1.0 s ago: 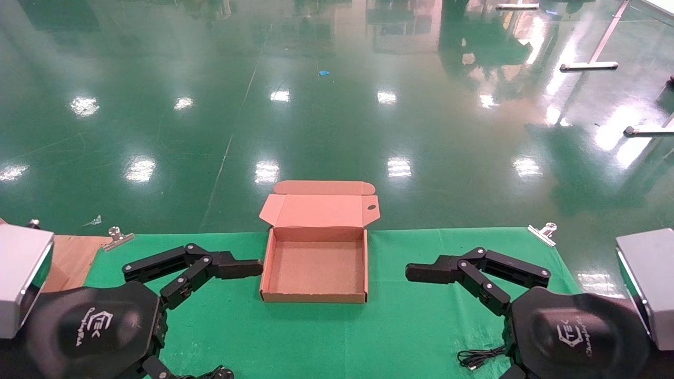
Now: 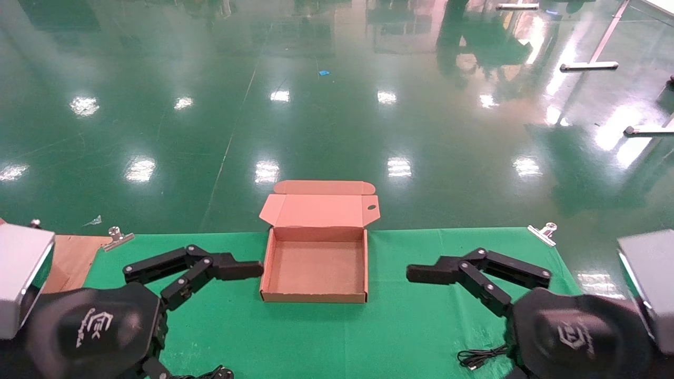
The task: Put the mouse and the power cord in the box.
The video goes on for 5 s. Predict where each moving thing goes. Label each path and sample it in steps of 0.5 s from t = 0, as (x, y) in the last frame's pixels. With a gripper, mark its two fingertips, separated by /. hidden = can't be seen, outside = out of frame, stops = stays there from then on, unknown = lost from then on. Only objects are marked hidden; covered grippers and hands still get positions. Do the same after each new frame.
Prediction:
black wired mouse: (556, 362) (556, 362) (556, 362) (556, 362) (556, 362) (556, 362) (555, 362) (554, 362) (553, 362) (483, 305) (414, 247)
black bundled power cord: (195, 378) (195, 378) (195, 378) (195, 378) (195, 378) (195, 378) (194, 378) (193, 378) (193, 378) (215, 310) (238, 241)
robot's left gripper: outside/(257, 291) outside/(239, 331) outside/(190, 354) outside/(182, 362) outside/(178, 366) outside/(176, 367) outside/(173, 372) outside outside (184, 355)/(186, 345) (225, 256)/(227, 247)
robot's right gripper: outside/(414, 318) outside/(469, 350) outside/(497, 331) (516, 367)/(498, 323) (516, 359)/(501, 318) (517, 366)/(502, 324) (512, 367)/(499, 329) (507, 364)/(499, 340) (505, 353)/(502, 345) (479, 301)/(478, 298) (411, 237)/(411, 234)

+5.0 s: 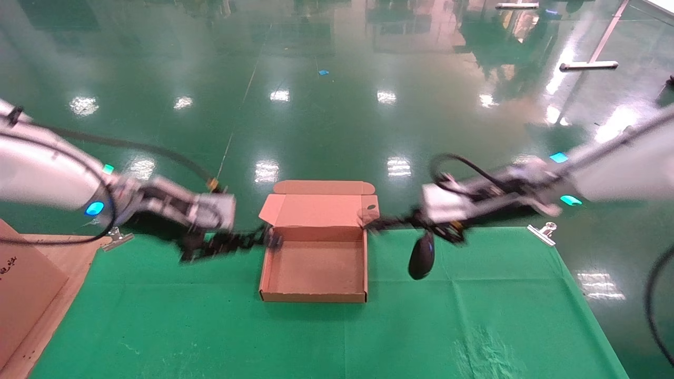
black wired mouse: (414, 247) (351, 201) (370, 212) (386, 227) (367, 235) (338, 241) (317, 254) (315, 262) (316, 276) stops
black bundled power cord: (238, 241) (265, 202) (306, 219) (317, 244) (318, 252) (316, 256) stops
robot's left gripper: (225, 256)/(227, 247) (255, 215)/(256, 207) (294, 226)/(295, 218) (306, 244)/(308, 236) (305, 246)/(309, 233) (265, 253)/(268, 225) (210, 259)/(210, 222) (202, 261)/(200, 222) (214, 258)/(208, 218) (239, 249)/(225, 206) (254, 253)/(237, 203)
robot's right gripper: (411, 237)/(411, 234) (368, 206)/(368, 203) (374, 210)/(374, 207) (381, 221)/(381, 218) (367, 226)/(366, 223) (335, 221)/(334, 218) (318, 237)/(317, 234) (321, 245)/(319, 242) (319, 262)/(317, 250) (314, 298)/(316, 264) (325, 317)/(336, 265)

